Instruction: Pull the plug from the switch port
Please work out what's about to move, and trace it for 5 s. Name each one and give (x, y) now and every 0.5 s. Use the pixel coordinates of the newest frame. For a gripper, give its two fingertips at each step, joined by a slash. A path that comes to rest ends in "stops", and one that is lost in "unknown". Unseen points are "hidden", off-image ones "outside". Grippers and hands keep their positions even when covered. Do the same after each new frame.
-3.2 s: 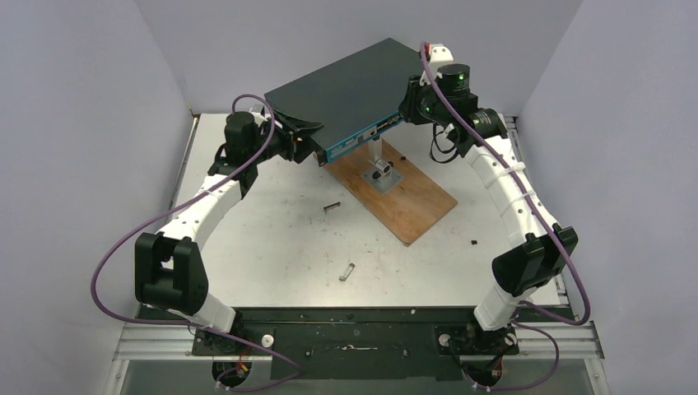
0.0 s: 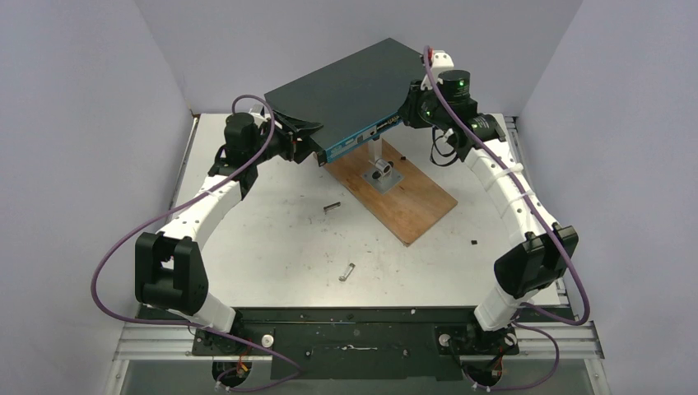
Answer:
robot's right gripper: (398, 111)/(401, 111) (397, 119)/(401, 119) (398, 113)/(403, 113) (399, 113)/(402, 112) (400, 112)/(400, 112) (418, 132)/(418, 132) (410, 122)/(418, 122) (398, 107)/(404, 106) (399, 107)/(402, 107) (401, 114)/(408, 114) (403, 119)/(410, 117)

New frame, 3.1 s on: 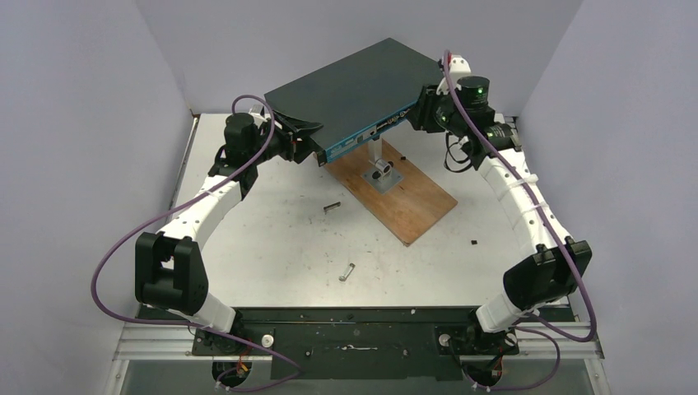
robot's right gripper: (408, 114)/(415, 113) (398, 108)/(403, 108) (399, 108)/(403, 108) (402, 117)/(409, 117) (402, 116)/(409, 115) (398, 115)/(402, 114) (398, 115)/(400, 114) (402, 115)/(403, 114) (415, 125)/(416, 125) (423, 134)/(428, 134) (393, 107)/(402, 105)

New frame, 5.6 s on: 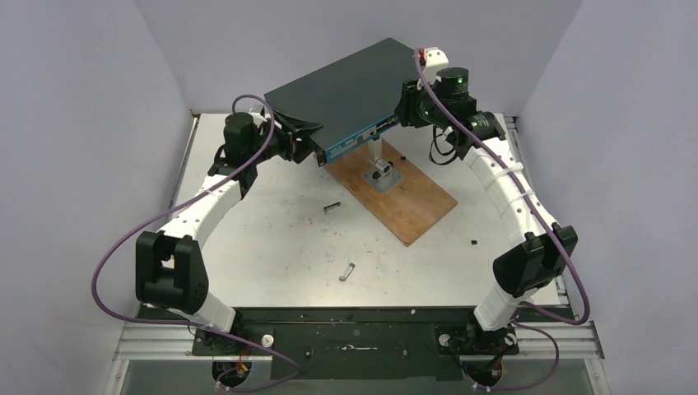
robot's right gripper: (397, 110)/(406, 108) (401, 115)/(411, 113) (401, 113)/(411, 111) (400, 113)/(401, 112) (403, 113)/(403, 113) (445, 147)/(445, 147) (415, 121)/(426, 122) (406, 113)/(414, 118) (402, 110)/(407, 116) (401, 108)/(404, 112) (403, 112)/(406, 118)

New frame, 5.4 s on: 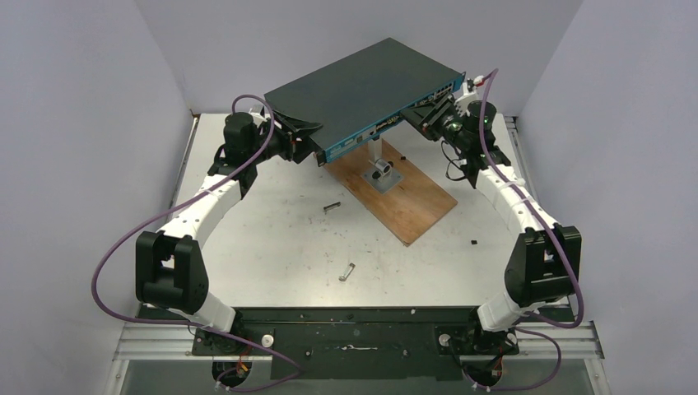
robot's right gripper: (403, 112)/(405, 114) (403, 112)/(404, 113) (402, 113)/(403, 114) (418, 132)/(418, 132) (409, 131)/(419, 130) (404, 122)/(410, 126) (403, 115)/(409, 122) (406, 104)/(410, 108) (403, 109)/(407, 112) stops

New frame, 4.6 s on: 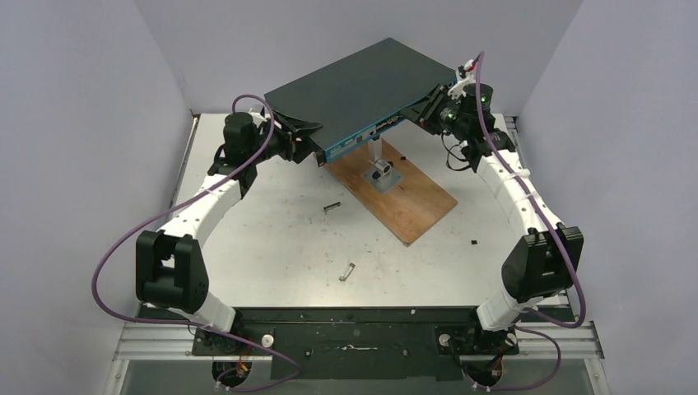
robot's right gripper: (401, 111)/(404, 114) (400, 111)/(405, 112) (402, 112)/(404, 112) (404, 114)/(406, 114) (404, 116)/(406, 116) (406, 115)/(406, 115) (394, 136)/(405, 135) (405, 104)/(410, 105) (400, 111)/(404, 112) stops

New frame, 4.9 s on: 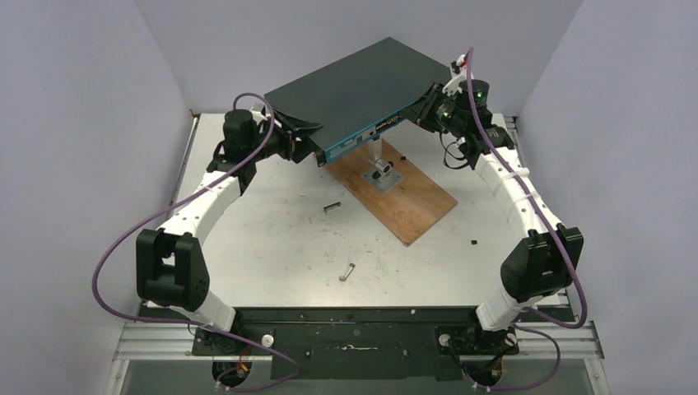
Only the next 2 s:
robot's right gripper: (400, 112)/(401, 113) (399, 112)/(401, 113) (400, 114)/(400, 114) (404, 150)/(405, 150) (419, 136)/(429, 138)

